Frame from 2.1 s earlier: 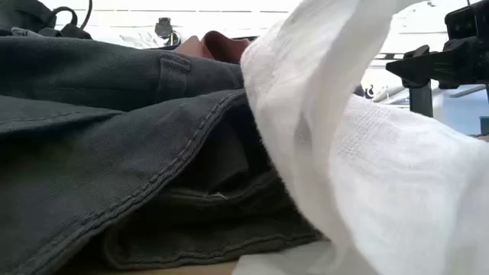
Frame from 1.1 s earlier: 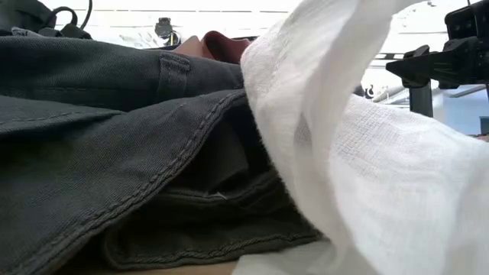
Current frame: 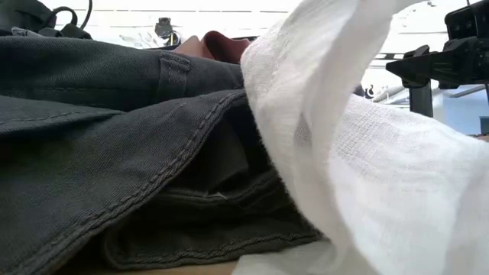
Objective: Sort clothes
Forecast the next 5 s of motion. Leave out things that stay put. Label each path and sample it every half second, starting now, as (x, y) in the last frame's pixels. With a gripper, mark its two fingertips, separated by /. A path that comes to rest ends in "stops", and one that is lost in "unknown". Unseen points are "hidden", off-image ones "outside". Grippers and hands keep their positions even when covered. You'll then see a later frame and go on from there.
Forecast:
left gripper: (115, 67)/(115, 70) (115, 67)/(115, 70) (115, 67)/(115, 70) (115, 67)/(115, 70) (115, 67)/(115, 70) (115, 67)/(115, 70) (115, 67)/(115, 70) (117, 64)/(117, 68) (118, 61)/(118, 65) (123, 33)/(128, 48) (125, 17)/(134, 38)
right gripper: (386, 67)/(387, 65) (386, 67)/(387, 65) (386, 67)/(387, 65) (386, 67)/(387, 65) (386, 67)/(387, 65) (386, 67)/(387, 65) (386, 67)/(387, 65) (382, 66)/(384, 63) (379, 66)/(380, 62) (388, 38)/(400, 25) (393, 22)/(411, 2)

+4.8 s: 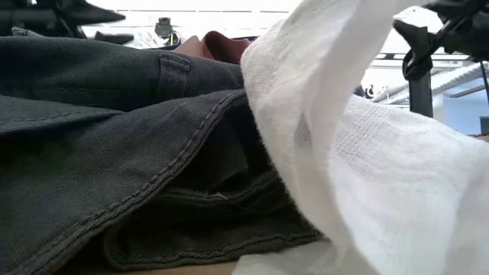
maroon garment: (235, 58) (235, 58) (235, 58) (235, 58) (235, 58) (235, 58) (235, 58) (236, 59) (238, 61) (240, 41) (243, 21)
right gripper: (393, 22)/(411, 2) outside outside outside outside outside (249, 46)/(227, 35) (257, 69)/(239, 60) (261, 70)/(255, 69) outside outside

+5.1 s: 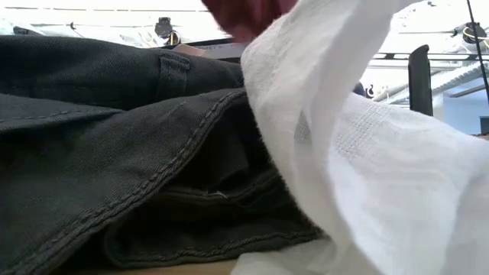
maroon garment: (256, 8) (368, 33) (472, 75) hidden hidden hidden hidden hidden hidden hidden hidden
blue garment: (344, 95) (344, 95) (344, 95) (344, 95) (344, 95) (344, 95) (344, 95) (344, 95) (344, 95) (347, 82) (351, 69)
right gripper: outside outside outside outside outside outside outside outside (317, 73)/(294, 69) (321, 48)/(305, 45) (326, 23)/(316, 21)

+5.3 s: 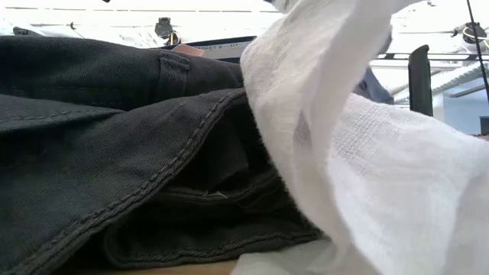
blue garment: (353, 61) (450, 52) (468, 71) (463, 81) hidden hidden hidden hidden hidden hidden hidden
right gripper: (329, 8)/(322, 6) (468, 27)/(461, 27) (465, 49)/(459, 49) (463, 70)/(457, 70) outside outside outside outside outside outside outside

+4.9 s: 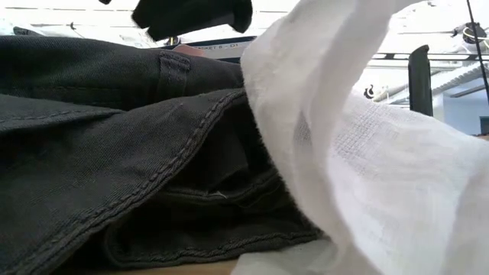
gray and teal socks: hidden hidden hidden (82, 19) (89, 5) hidden hidden (140, 4) (248, 26) (363, 59) (478, 92)
left gripper: outside outside (78, 48)/(89, 45) (61, 2)/(69, 0) outside outside outside outside outside outside outside

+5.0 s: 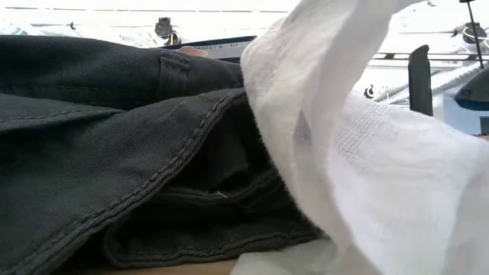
gray and teal socks: (478, 92) (478, 104) (478, 116) (478, 128) stops
left gripper: outside outside outside (107, 76)/(145, 69) (122, 80)/(138, 76) (138, 61)/(144, 60) (128, 21)/(135, 15) outside outside outside outside
right gripper: outside outside outside (429, 24)/(420, 21) (413, 25)/(403, 23) outside (280, 10)/(276, 7) (261, 11)/(256, 10) (241, 13)/(237, 12) (226, 16)/(220, 16) (220, 19)/(213, 20)

